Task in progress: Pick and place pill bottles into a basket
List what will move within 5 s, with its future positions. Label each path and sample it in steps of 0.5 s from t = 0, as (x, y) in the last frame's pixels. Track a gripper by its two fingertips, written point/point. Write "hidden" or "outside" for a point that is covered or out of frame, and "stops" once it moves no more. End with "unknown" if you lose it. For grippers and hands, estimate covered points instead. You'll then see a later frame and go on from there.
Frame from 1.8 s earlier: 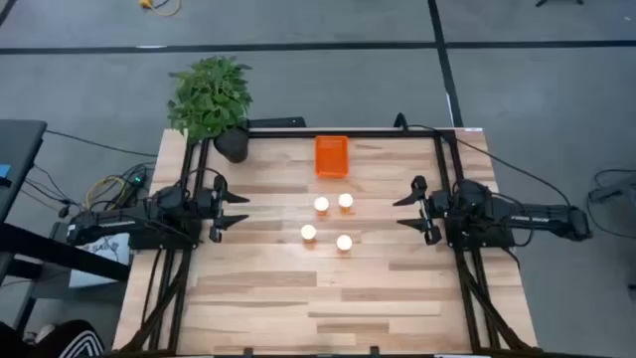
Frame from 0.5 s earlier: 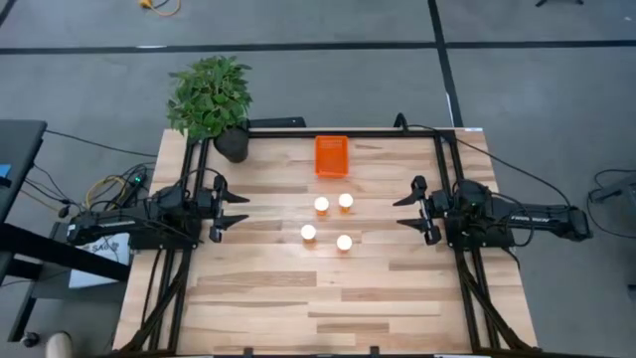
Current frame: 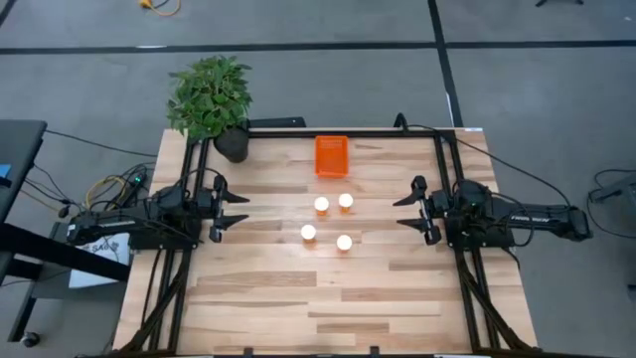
robot's right gripper: (396, 221)/(393, 205) (396, 221)/(393, 205) (396, 221)/(393, 205) (395, 219)/(393, 203) (416, 200)/(414, 183) (386, 155)/(390, 137) (357, 160)/(360, 146) (353, 194)/(352, 180) (352, 207)/(350, 192) (349, 206)/(347, 191) (346, 208)/(344, 193)

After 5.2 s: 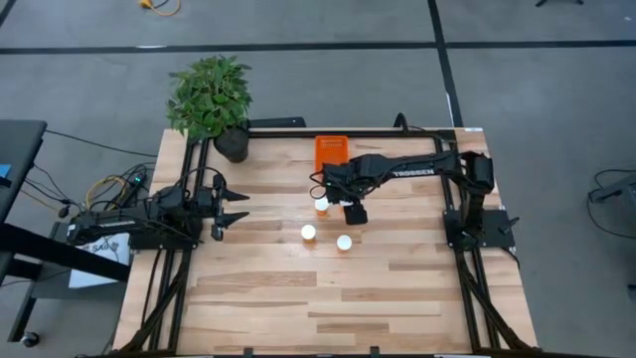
orange pill bottle with white cap: (346, 203) (346, 203) (346, 203) (346, 203) (346, 203) (345, 201) (343, 188) (342, 165) (343, 153) (340, 152) (338, 150)
robot's right gripper: (348, 209)/(346, 194) (347, 207)/(345, 192) (347, 211)/(345, 196) (348, 211)/(346, 196) (348, 209)/(346, 198) (350, 209)/(348, 197) (345, 194)/(344, 183) (343, 168)/(342, 157) (345, 159)/(344, 147) (342, 158)/(341, 146) (341, 154)/(340, 142)

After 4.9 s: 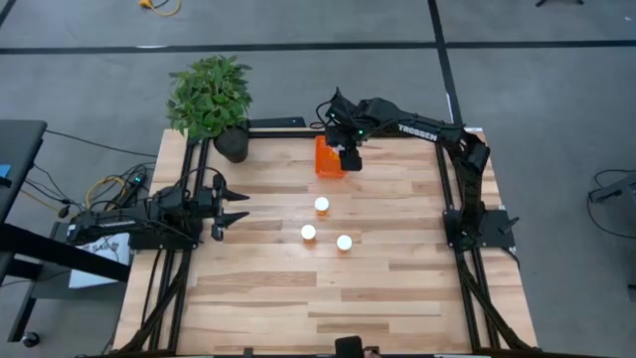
orange pill bottle with white cap: (338, 151) (338, 146) (339, 148) (339, 157) (339, 159) (338, 163) (338, 165) (339, 166) (339, 166) hidden hidden
robot's right gripper: (340, 155)/(339, 144) (341, 146)/(341, 135) (341, 150)/(341, 138) (340, 166)/(339, 154) (341, 161)/(341, 150) (341, 169)/(341, 158) (341, 176)/(340, 165) (341, 176)/(339, 163) (338, 168)/(336, 155) (341, 180)/(338, 167) (351, 203)/(346, 189)

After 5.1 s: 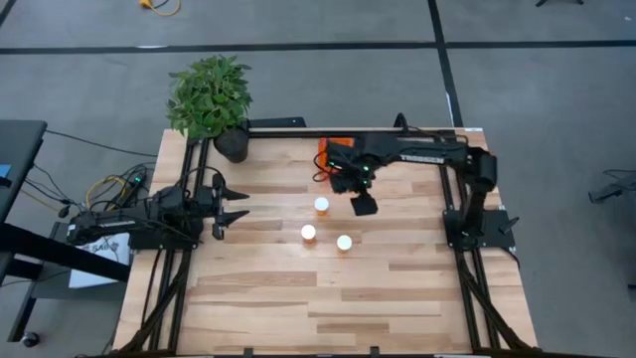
orange pill bottle with white cap: (344, 245) (344, 245) (344, 245) (344, 245) (344, 245) (342, 244) (336, 242) (339, 237) stops
robot's right gripper: (354, 207)/(350, 193) (358, 224)/(355, 209) (351, 242)/(348, 226) (350, 242)/(347, 226) (351, 240)/(348, 224) (349, 244)/(346, 228) (346, 247)/(342, 231) (343, 242)/(342, 226) (338, 237)/(338, 222) (342, 242)/(341, 227) (343, 237)/(342, 227)

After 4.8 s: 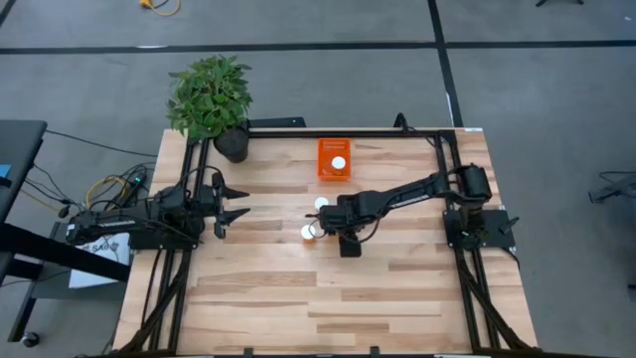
orange pill bottle with white cap: (342, 235) (344, 233) (344, 219) hidden hidden hidden hidden (346, 142) stops
robot's right gripper: (342, 238)/(341, 225) (346, 235)/(345, 225) (347, 217)/(346, 207) (347, 177)/(346, 167) (350, 148)/(348, 138) (349, 135)/(345, 125) (350, 136)/(343, 128) (349, 143)/(342, 136) stops

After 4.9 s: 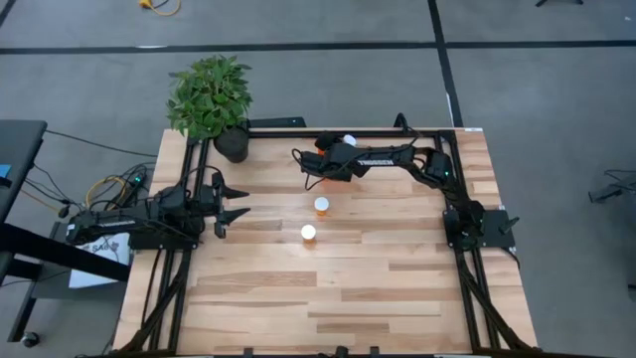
orange pill bottle with white cap: (344, 145) (344, 146) (344, 146) (343, 147) hidden hidden (329, 160) stops
robot's right gripper: (351, 147)/(343, 141) (351, 148)/(342, 141) (352, 148)/(342, 141) (352, 148)/(343, 141) (352, 149)/(342, 141) (353, 144)/(344, 136) (345, 133)/(343, 121) (335, 168)/(337, 157) (335, 187)/(335, 180) (331, 205)/(333, 198) (336, 208)/(337, 201)

